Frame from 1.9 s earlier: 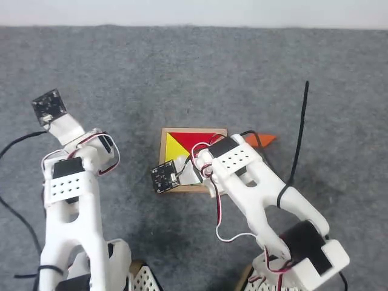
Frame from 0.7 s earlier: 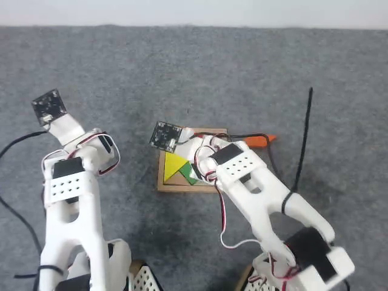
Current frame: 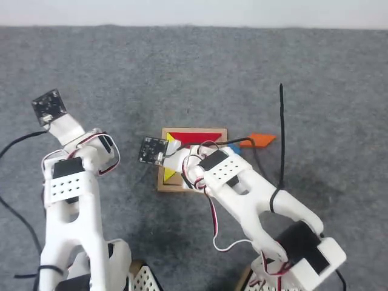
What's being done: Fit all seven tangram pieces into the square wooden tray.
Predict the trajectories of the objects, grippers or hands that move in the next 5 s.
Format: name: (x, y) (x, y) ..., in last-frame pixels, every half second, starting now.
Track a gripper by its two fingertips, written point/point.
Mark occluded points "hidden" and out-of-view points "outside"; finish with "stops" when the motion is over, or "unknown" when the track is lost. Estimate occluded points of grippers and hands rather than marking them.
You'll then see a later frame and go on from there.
right gripper: (201, 178)/(203, 170) (203, 177)/(206, 169) (220, 176)/(225, 169) (227, 176)/(232, 169) (237, 171)/(244, 165) (267, 159)/(279, 154) (263, 157)/(275, 150) (248, 158)/(258, 148) (239, 157)/(250, 147) (232, 156)/(245, 147) (229, 156)/(242, 147)

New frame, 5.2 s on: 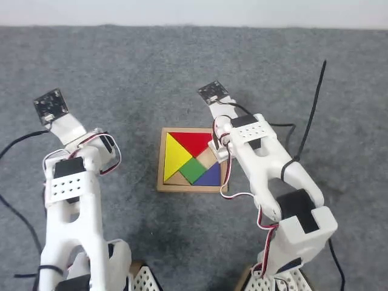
light blue triangle: hidden hidden hidden (233, 165) (233, 165) (236, 166) (238, 167) (239, 167) hidden hidden (228, 138)
right gripper: (229, 156)/(241, 147) (229, 156)/(241, 147) (219, 159)/(230, 150) (227, 164)/(238, 157) (231, 167)/(243, 161) (231, 168)/(244, 162) (233, 168)/(245, 162) (234, 167)/(246, 161) (236, 159)/(247, 153) (236, 153)/(248, 147) (229, 147)/(240, 140)

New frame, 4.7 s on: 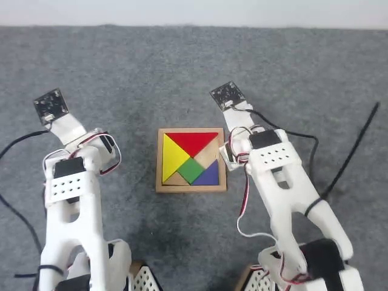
light blue triangle: hidden (228, 138) (216, 149) hidden hidden hidden hidden hidden hidden hidden hidden
right gripper: (236, 152)/(247, 146) (224, 143)/(235, 136) (213, 155)/(223, 147) (208, 159)/(217, 151) (206, 158)/(216, 150) (205, 158)/(215, 150) (206, 157)/(216, 150) (205, 159)/(215, 152) (200, 162)/(209, 153) (195, 166)/(202, 156) (198, 163)/(204, 152)

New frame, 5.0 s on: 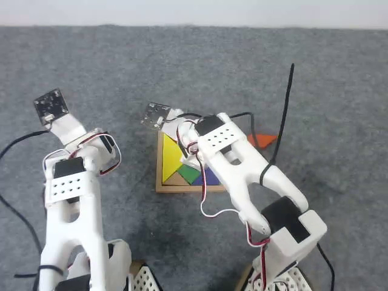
light blue triangle: hidden (196, 164) (196, 164) (196, 164) (196, 164) hidden hidden (202, 161) stops
right gripper: (198, 163)/(204, 152) (194, 161)/(203, 149) (197, 158)/(206, 146) (200, 154)/(209, 143) (200, 155)/(208, 145) (193, 171)/(198, 162) (199, 163)/(204, 155) (202, 161)/(207, 154) (205, 160)/(211, 153) (209, 159)/(214, 152) (208, 158)/(213, 152)

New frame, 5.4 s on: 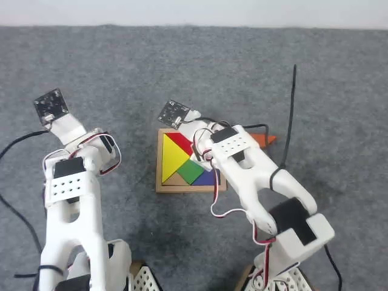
orange parallelogram: (258, 141) hidden (258, 141) (258, 141) (258, 141) (258, 139) (260, 135) (261, 137) (262, 141) (269, 142) (268, 142)
left gripper: (85, 163)/(99, 155) (85, 163)/(99, 155) (85, 163)/(99, 155) (85, 163)/(99, 155) (85, 163)/(99, 155) (85, 163)/(99, 155) (85, 163)/(99, 155) (85, 163)/(99, 155) (85, 163)/(99, 155) (85, 163)/(99, 155) (98, 161)/(113, 155)
right gripper: (204, 161)/(210, 154) (240, 150)/(247, 141) (254, 146)/(265, 138) (254, 141)/(265, 141) (254, 136)/(266, 145) (255, 132)/(267, 145) (255, 128)/(268, 140) (255, 130)/(269, 137) (255, 133)/(270, 135) (261, 134)/(277, 132) (259, 135)/(275, 131)

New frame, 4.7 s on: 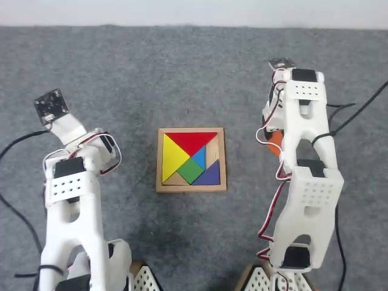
orange parallelogram: (276, 142) (263, 142) (233, 153) (249, 139) (254, 131) (252, 125) (252, 130) (255, 138) (251, 121) (240, 122) (241, 133)
left gripper: (85, 163)/(99, 155) (107, 159)/(122, 155) (124, 155)/(140, 155) (127, 143)/(143, 142) (127, 139)/(143, 139) stops
right gripper: (267, 133)/(283, 132) (253, 136)/(269, 131) (224, 149)/(239, 141) (243, 143)/(254, 132) (248, 135)/(260, 126) (245, 128)/(259, 121) (244, 131)/(259, 125) (246, 135)/(261, 129) (243, 118)/(259, 114) (231, 120)/(247, 114) (233, 131)/(247, 126)

